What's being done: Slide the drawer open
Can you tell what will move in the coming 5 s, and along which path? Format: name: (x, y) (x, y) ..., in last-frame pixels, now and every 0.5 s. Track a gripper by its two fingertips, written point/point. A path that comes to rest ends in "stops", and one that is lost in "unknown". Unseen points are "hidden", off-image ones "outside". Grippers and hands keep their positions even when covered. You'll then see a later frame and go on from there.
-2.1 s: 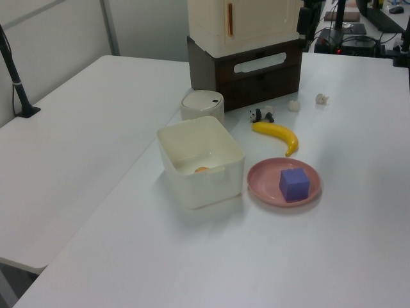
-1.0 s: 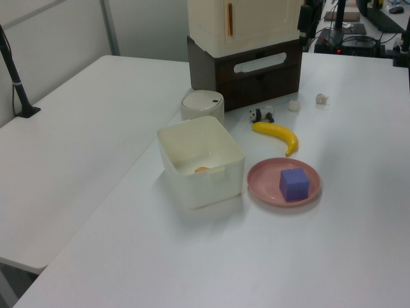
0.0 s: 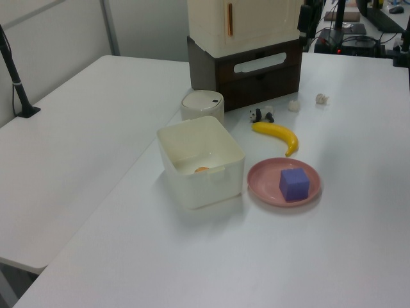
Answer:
gripper: (311, 38)/(303, 45) (311, 38)/(303, 45) (311, 38)/(303, 45) (299, 37)/(289, 45) (288, 41)/(291, 52) (278, 45)/(283, 59) (269, 55)/(275, 71) (265, 60)/(270, 75) stops

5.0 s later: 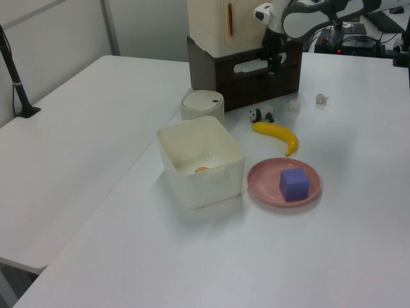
gripper: (264, 60)/(268, 77) (264, 60)/(269, 77) (265, 62)/(270, 79) (269, 63)/(275, 78) (270, 70)/(273, 76) (275, 60)/(277, 65) (273, 60)/(275, 67) (268, 63)/(271, 71) stops

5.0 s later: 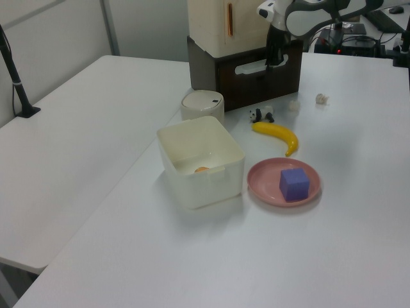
dark wooden drawer with white handle: (259, 64) (260, 64) (261, 66) (262, 67) (263, 68) (263, 68) (264, 69) (264, 69) (265, 70) stops
gripper: (268, 66)/(269, 69) (269, 67)/(270, 70) (272, 69)/(273, 72) (274, 71)/(275, 73) (275, 72)/(276, 75) (276, 74)/(277, 76) (277, 74)/(278, 77) (278, 75)/(279, 78) (280, 76)/(281, 78) stops

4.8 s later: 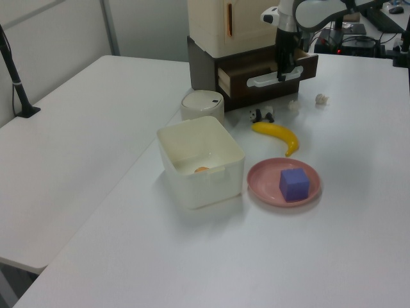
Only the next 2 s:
gripper: (281, 77)/(282, 80) (282, 79)/(283, 81) (282, 74)/(289, 83) (294, 62)/(302, 74) (293, 55)/(291, 67)

